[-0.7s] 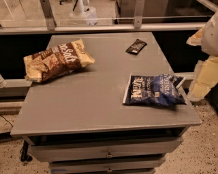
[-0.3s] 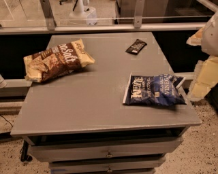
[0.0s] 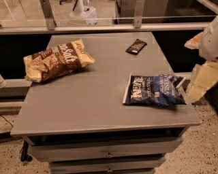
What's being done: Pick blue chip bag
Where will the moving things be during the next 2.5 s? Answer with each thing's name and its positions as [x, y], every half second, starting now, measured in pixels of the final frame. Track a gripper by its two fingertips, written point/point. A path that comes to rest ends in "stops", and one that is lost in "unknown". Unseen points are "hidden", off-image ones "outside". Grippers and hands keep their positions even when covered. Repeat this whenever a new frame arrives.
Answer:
robot gripper: [185, 46]/[188, 101] [180, 57]/[180, 105] [177, 68]/[175, 107] [175, 76]/[173, 105] [174, 78]/[173, 98] [174, 80]/[172, 90]

